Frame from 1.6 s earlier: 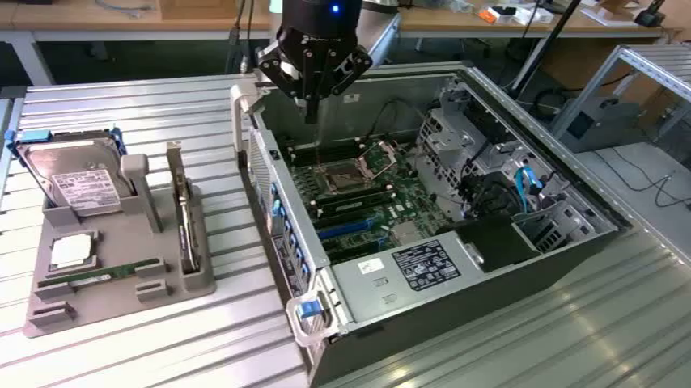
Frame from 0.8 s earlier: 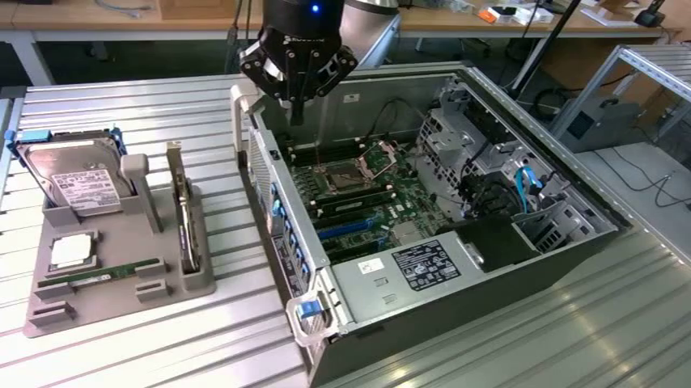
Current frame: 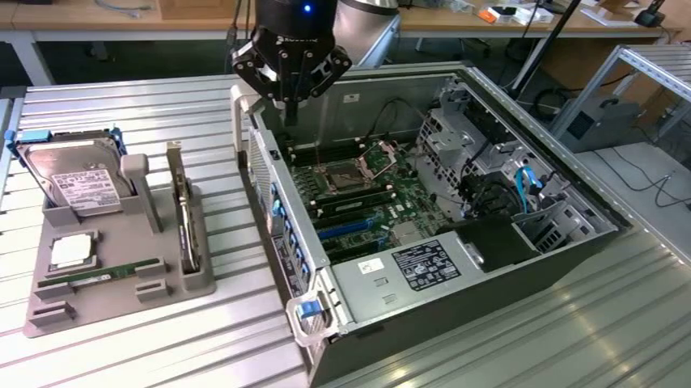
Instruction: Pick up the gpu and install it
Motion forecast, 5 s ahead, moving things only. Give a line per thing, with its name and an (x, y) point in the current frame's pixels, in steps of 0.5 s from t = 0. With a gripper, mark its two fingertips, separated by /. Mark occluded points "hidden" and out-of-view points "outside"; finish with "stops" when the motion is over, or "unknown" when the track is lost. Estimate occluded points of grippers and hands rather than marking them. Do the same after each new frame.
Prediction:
gripper: (289, 124)/(294, 124) (286, 124)/(290, 124) (283, 125)/(287, 125) (279, 125)/(284, 125) (276, 125)/(281, 125) (272, 126)/(276, 126) (268, 127)/(273, 127) (265, 128)/(269, 128) (261, 128)/(265, 128) (256, 129)/(261, 129) (251, 129)/(256, 129)

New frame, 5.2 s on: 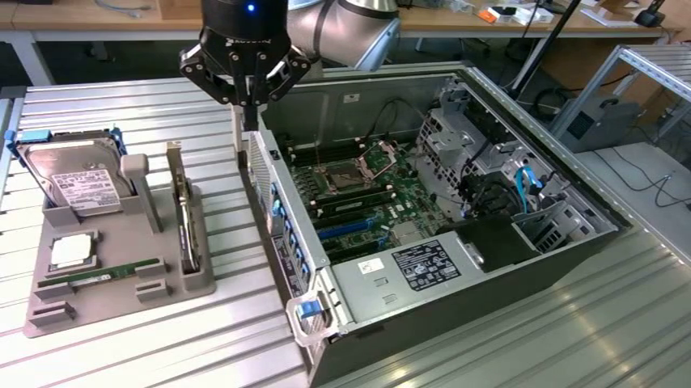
gripper: (248, 129)/(254, 129) (243, 130)/(248, 130) (238, 130)/(243, 130) (232, 131)/(238, 131) (227, 131)/(232, 131) (222, 132)/(227, 132) (217, 133)/(222, 133) (211, 134)/(216, 134) (205, 135)/(212, 135) (201, 136)/(208, 136) (195, 136)/(201, 136)

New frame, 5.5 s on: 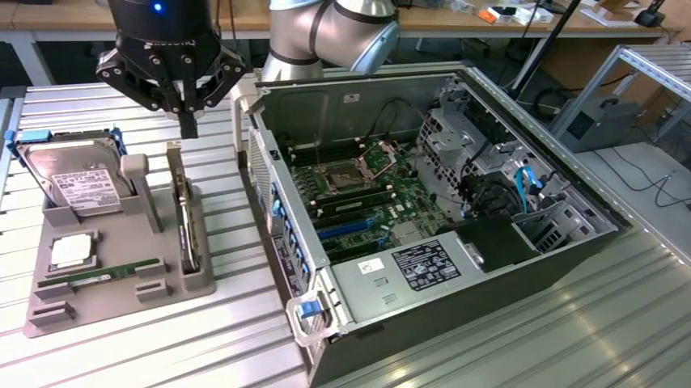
gripper: (187, 137)/(192, 137) (182, 137)/(197, 136) (178, 138)/(201, 136) (173, 138)/(206, 135) (172, 138)/(207, 135) (171, 139)/(205, 136) (168, 141)/(203, 138) (167, 143)/(201, 140) stops

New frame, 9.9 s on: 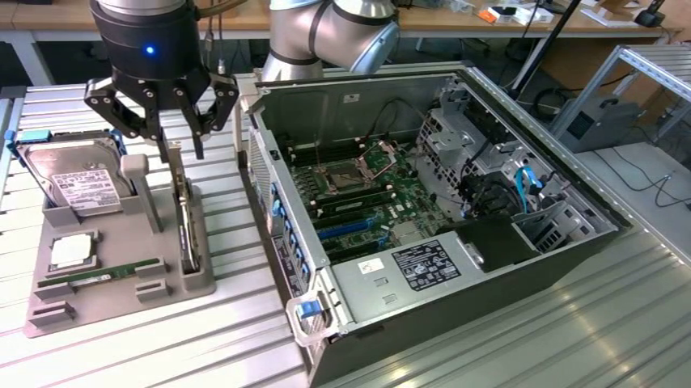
gripper: (165, 161)/(200, 157) (166, 163)/(200, 158) (166, 164)/(200, 161) (166, 165)/(201, 162) (167, 167)/(201, 163) (167, 168)/(201, 165) (168, 170)/(201, 166) (168, 171)/(201, 167) (169, 173)/(201, 169) stops

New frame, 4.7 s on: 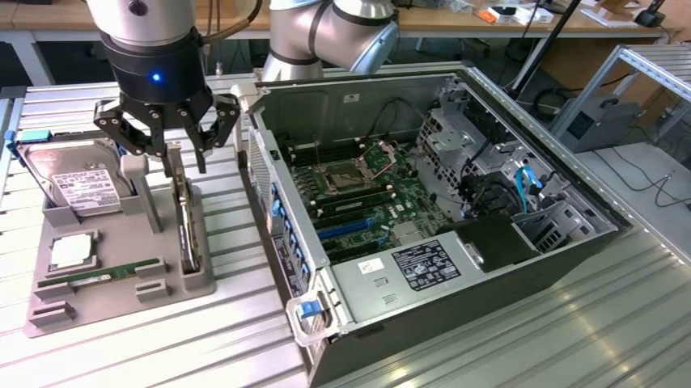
gripper: (170, 176)/(202, 171) (171, 178)/(203, 175) (171, 179)/(203, 176) (171, 181)/(203, 178) (172, 182)/(203, 179) (172, 184)/(204, 181) (172, 185)/(204, 182) (172, 187)/(204, 184) stops

